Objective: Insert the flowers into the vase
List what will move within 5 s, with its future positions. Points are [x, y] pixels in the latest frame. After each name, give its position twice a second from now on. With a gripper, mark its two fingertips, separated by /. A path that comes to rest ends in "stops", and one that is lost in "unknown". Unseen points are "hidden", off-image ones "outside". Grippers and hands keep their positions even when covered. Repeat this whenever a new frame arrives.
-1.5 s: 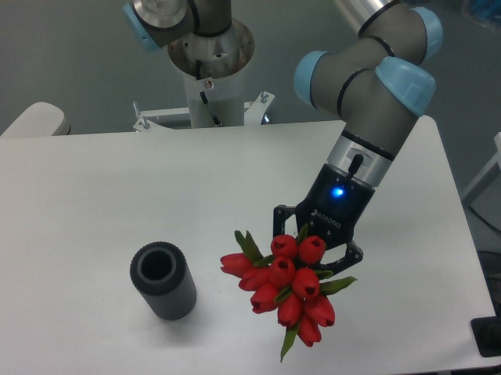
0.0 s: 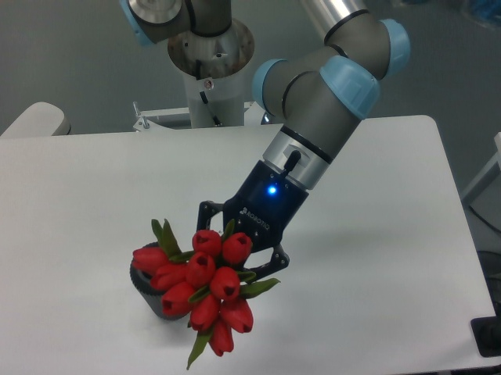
red tulip bouquet: [204, 284] [161, 270] [127, 242] [94, 229] [84, 235] [88, 245] [96, 259] [104, 266] [111, 267] [125, 271] [136, 274]
gripper: [214, 297]/[197, 284] [175, 291]/[159, 277] [144, 265]/[128, 249] [108, 256]/[92, 240] [105, 263]/[90, 246] [110, 268]/[97, 252] [116, 278]/[104, 262] [122, 284]/[112, 268] [127, 285]/[116, 267] [137, 292]/[121, 266] [152, 291]/[133, 262]

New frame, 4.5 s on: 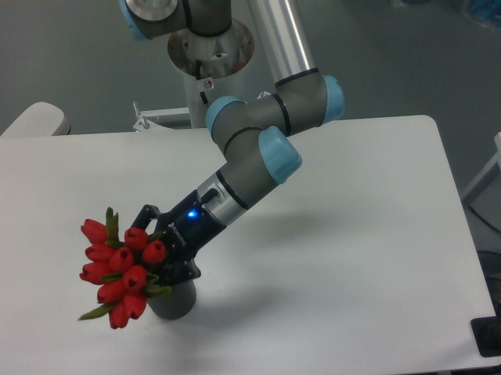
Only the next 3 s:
red tulip bouquet: [125, 271] [136, 274] [142, 273] stops
gripper: [137, 292]/[121, 266] [152, 291]/[133, 262] [167, 289]/[140, 250] [206, 283]/[174, 244] [275, 283]/[234, 249] [373, 284]/[319, 255] [435, 300]/[374, 276]

